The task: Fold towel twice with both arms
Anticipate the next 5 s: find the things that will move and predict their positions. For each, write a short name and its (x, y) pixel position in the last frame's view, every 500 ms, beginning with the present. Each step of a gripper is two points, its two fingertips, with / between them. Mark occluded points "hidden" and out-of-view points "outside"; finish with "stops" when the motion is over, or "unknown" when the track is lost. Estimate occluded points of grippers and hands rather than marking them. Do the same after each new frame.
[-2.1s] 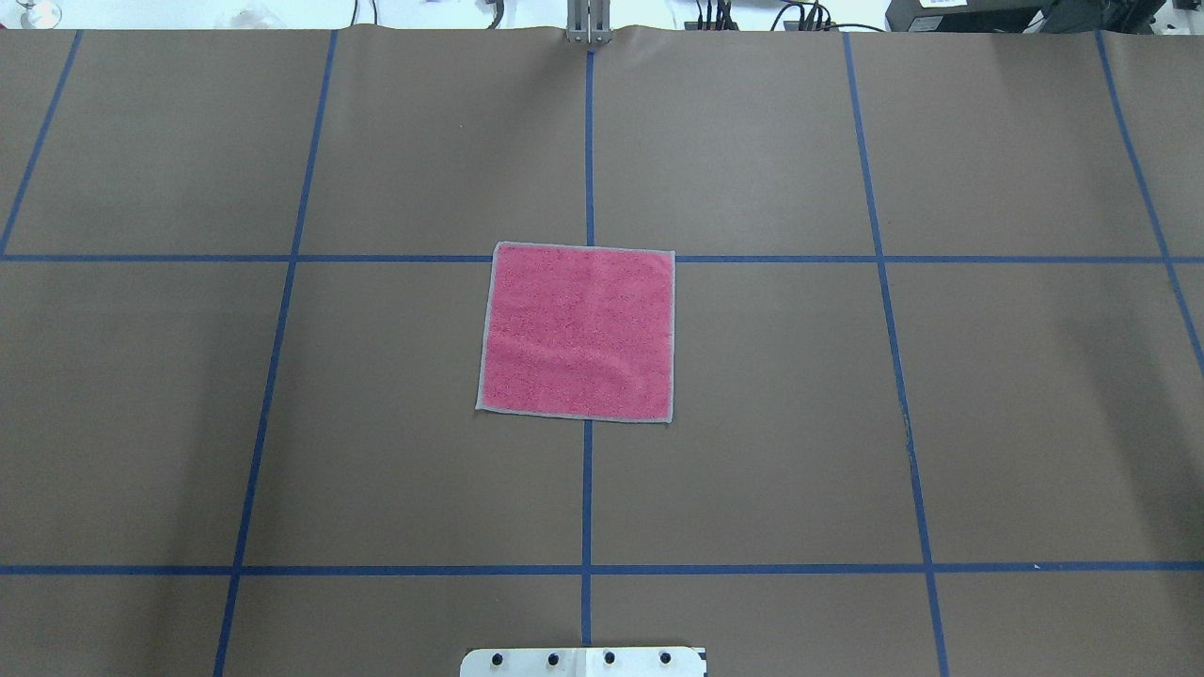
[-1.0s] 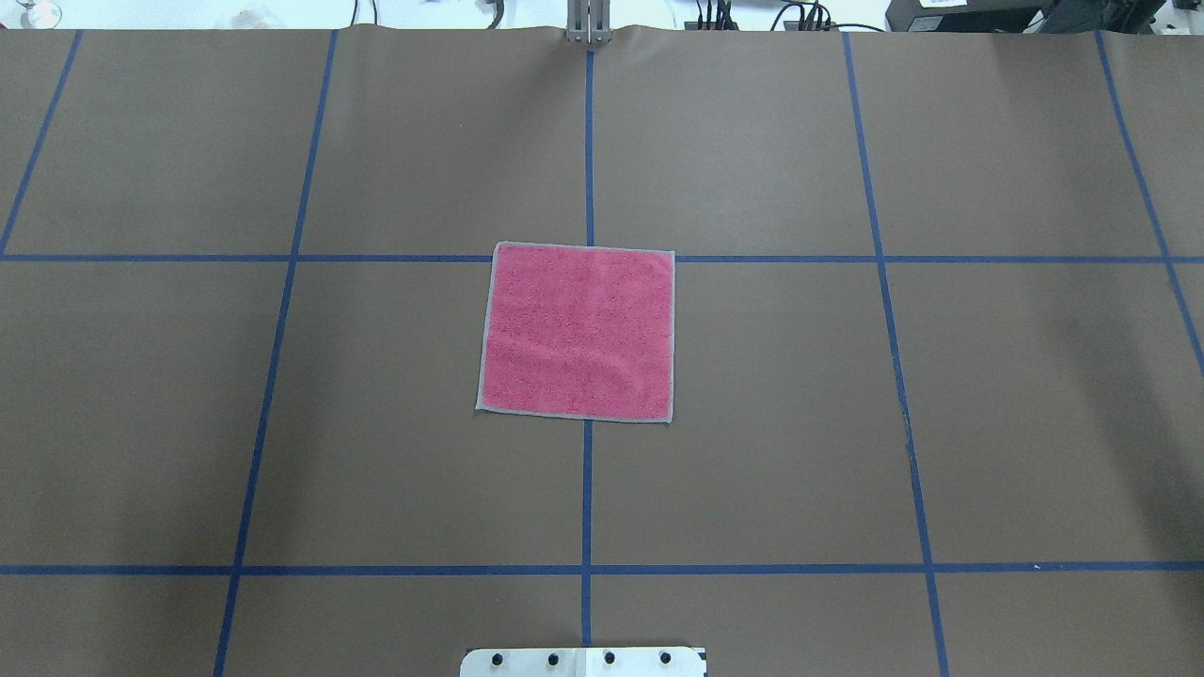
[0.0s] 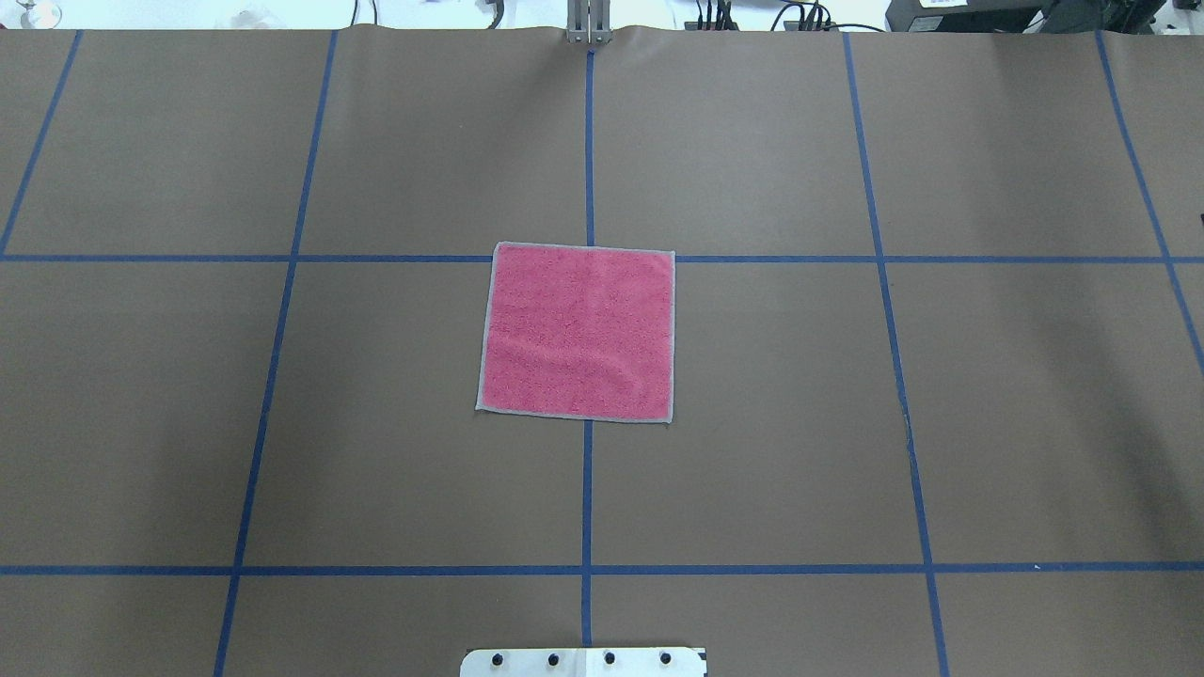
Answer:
robot's left gripper: outside (5, 236)/(70, 225) (163, 268)/(225, 233) (273, 307)/(333, 265) (379, 346)/(428, 294) (456, 379)/(497, 327) (474, 408)/(516, 365) (482, 415)/(518, 381) (492, 403)/(509, 386) (489, 402)/(507, 386) (484, 404)/(499, 391)
robot's right gripper: outside (987, 208)/(1050, 224) (783, 231)/(845, 270) (675, 300)/(729, 349) (644, 332)/(682, 392) (644, 349)/(683, 409) stops

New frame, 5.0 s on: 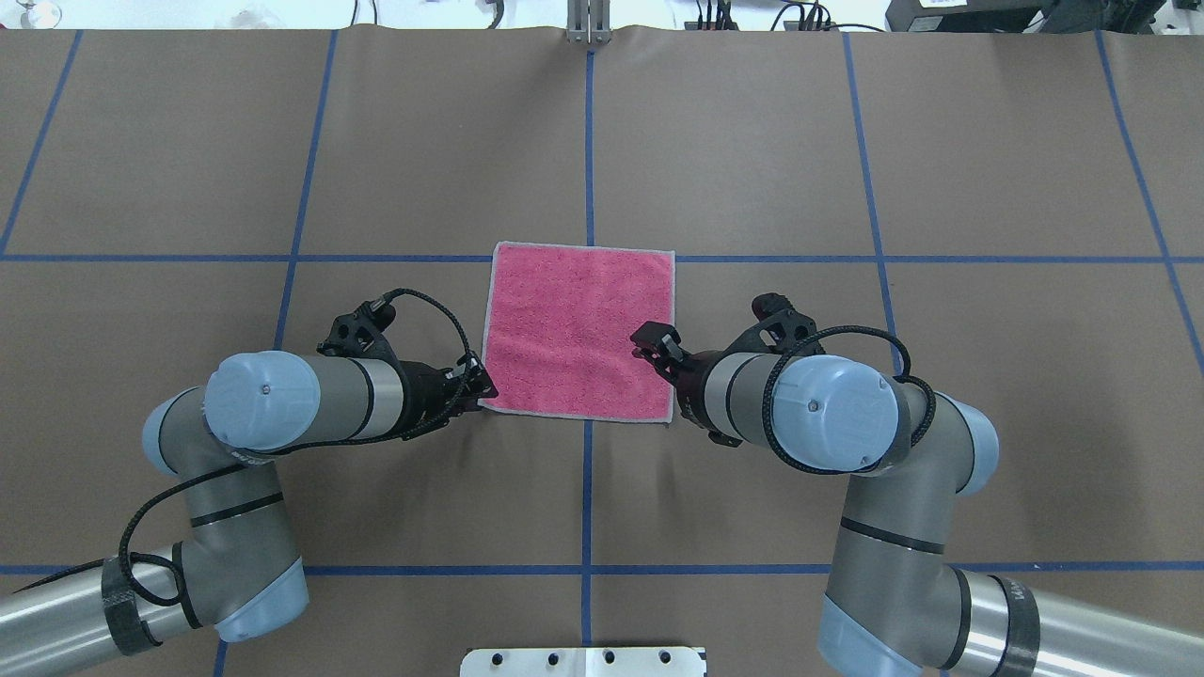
robot's right gripper: (641, 353)/(686, 408) (641, 352)/(686, 408) (646, 369)/(693, 423) (653, 404)/(697, 449) (658, 409)/(689, 440) (662, 412)/(680, 431) (662, 411)/(678, 428) (663, 411)/(678, 427) (659, 406)/(679, 426) (655, 405)/(671, 421) (660, 403)/(673, 416)

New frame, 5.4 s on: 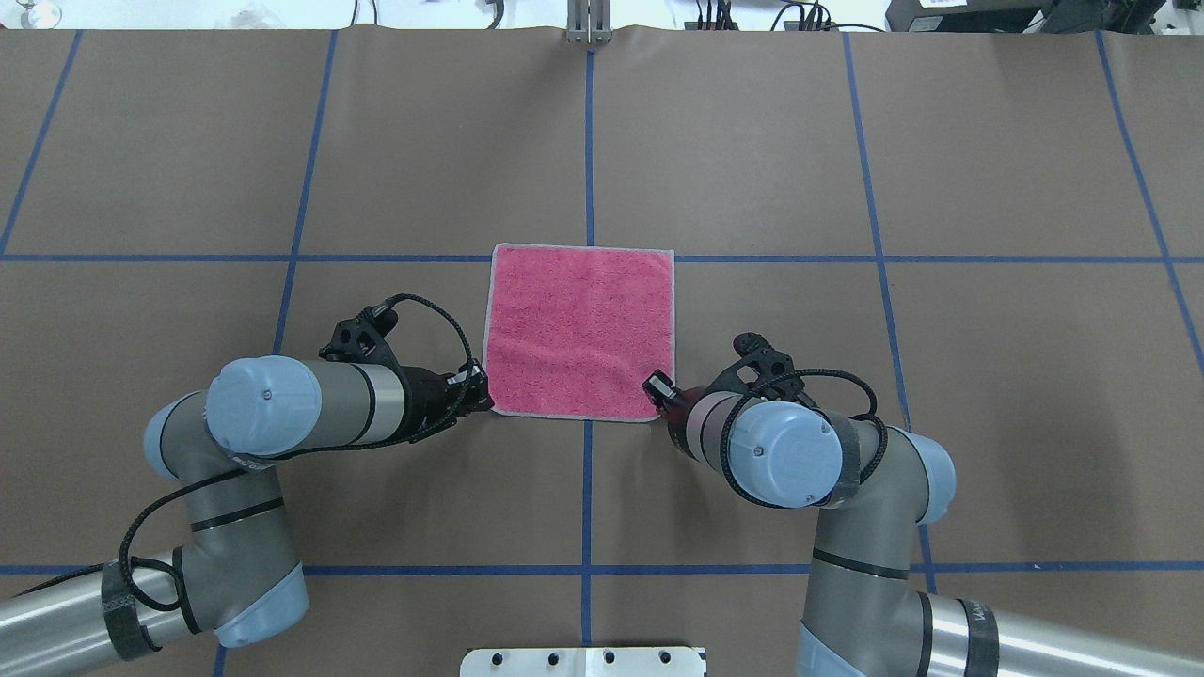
pink and grey towel: (579, 331) (585, 365) (590, 399) (594, 422) (593, 408) (594, 399) stops
robot's left gripper: (493, 403)/(494, 403) (499, 407)/(499, 407) (497, 449)/(498, 448) (508, 454)/(509, 453) (506, 420)/(507, 419) (514, 389)/(515, 388) (521, 371)/(521, 370) (521, 363)/(523, 362) (496, 333)/(526, 302) (476, 355)/(525, 309) (481, 390)/(536, 357)
robot's right gripper: (666, 409)/(666, 410) (667, 409)/(667, 410) (677, 467)/(677, 467) (676, 459)/(677, 459) (675, 413)/(676, 414) (683, 392)/(683, 393) (689, 380)/(689, 380) (690, 372)/(691, 372) (674, 322)/(720, 359) (686, 305)/(751, 339) (744, 290)/(816, 298)

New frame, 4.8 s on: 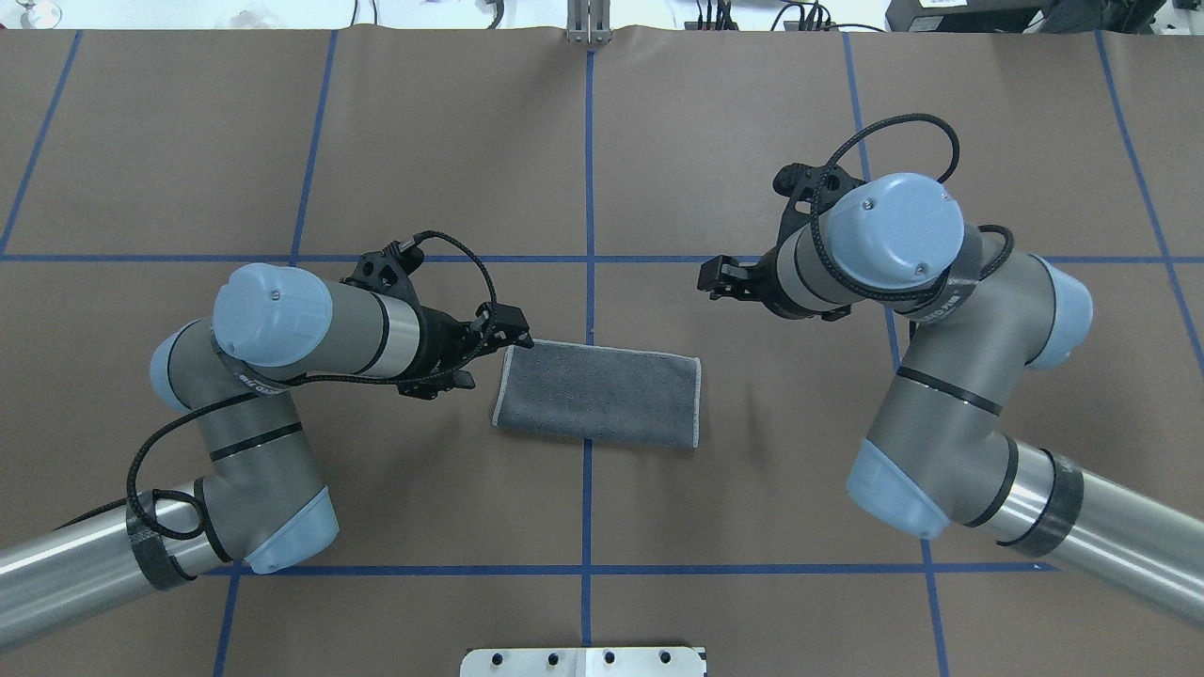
pink and grey towel: (598, 393) (598, 393) (598, 393) (598, 393) (598, 393) (598, 393) (598, 393) (598, 393) (596, 395) (547, 384) (497, 369)
robot's left gripper: (478, 378)/(532, 340) (486, 411)/(543, 383) (489, 425)/(544, 400) (496, 423)/(535, 401) (485, 426)/(523, 399) (489, 425)/(519, 402) (495, 425)/(518, 407) (499, 423)/(515, 410) (504, 412)/(504, 412) (451, 371)/(451, 370) (398, 348)/(398, 347)
robot's right gripper: (716, 294)/(787, 312) (793, 272)/(867, 269) (811, 262)/(884, 256) (811, 261)/(885, 255) (810, 260)/(884, 255) (811, 260)/(885, 255) (811, 260)/(885, 255) (810, 260)/(884, 255) (813, 259)/(887, 254) (856, 246)/(930, 239) (938, 222)/(1013, 205)

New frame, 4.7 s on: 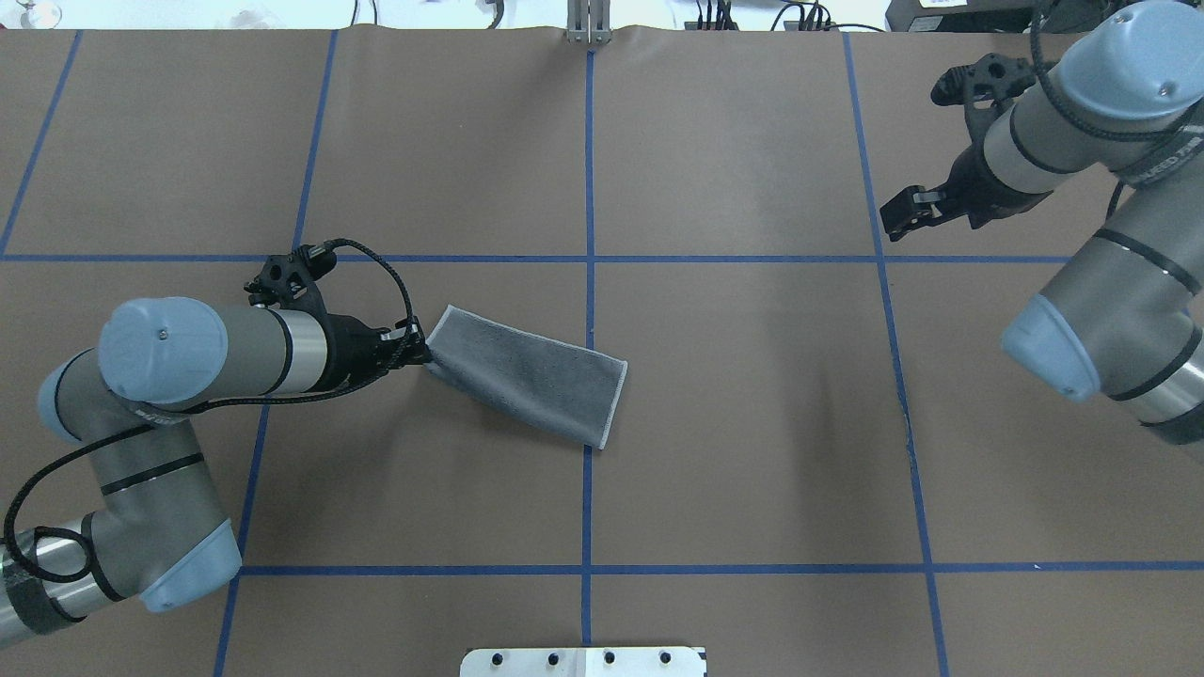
pink and grey towel: (527, 376) (491, 368) (515, 376) (538, 376) (549, 377) stops
robot's left gripper: (432, 357)/(432, 357) (397, 355)/(397, 355) (480, 381)/(481, 381) (564, 381)/(564, 381) (598, 379)/(598, 378) (583, 383)/(626, 379) (470, 346)/(543, 346) (243, 282)/(319, 304) outside/(5, 270) outside outside
robot's right gripper: (892, 236)/(967, 224) (945, 219)/(1021, 202) (946, 219)/(1022, 202) (946, 219)/(1022, 202) (947, 218)/(1023, 202) (950, 218)/(1026, 201) (1047, 210)/(1125, 192) outside outside outside outside

